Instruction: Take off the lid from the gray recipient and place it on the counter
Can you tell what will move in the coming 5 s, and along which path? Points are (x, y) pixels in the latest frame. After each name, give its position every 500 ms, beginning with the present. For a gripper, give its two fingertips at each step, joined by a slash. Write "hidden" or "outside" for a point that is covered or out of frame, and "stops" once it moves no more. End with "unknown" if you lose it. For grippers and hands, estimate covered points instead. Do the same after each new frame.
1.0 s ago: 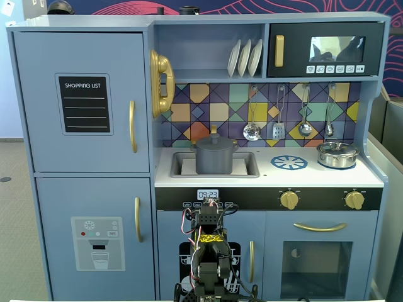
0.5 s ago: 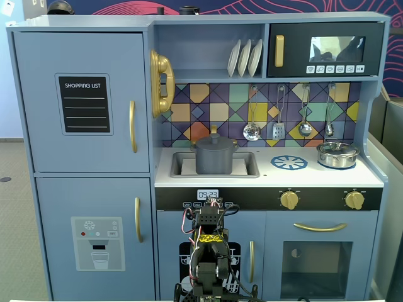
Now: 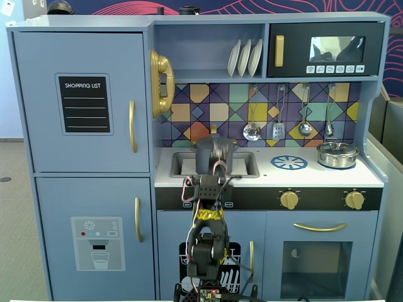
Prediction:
gray pot lid: (215, 143) (215, 143) (215, 143) (215, 143) (215, 140) (229, 133) (262, 140) (281, 161) (283, 168) stops
black robot gripper: (218, 162)/(212, 162) (222, 142)/(210, 142) (224, 140)/(210, 140) (221, 138)/(211, 138) (218, 134)/(212, 134) (231, 127)/(226, 127) (264, 135)/(258, 135) (283, 155)/(278, 156) (280, 160)/(273, 161) (264, 157)/(256, 157) (249, 154)/(239, 152)

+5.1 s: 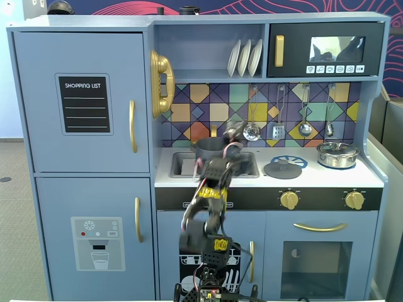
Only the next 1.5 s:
black robot gripper: (246, 153)/(236, 151) (234, 174)/(226, 173) (223, 196)/(217, 196) (213, 213)/(210, 213)

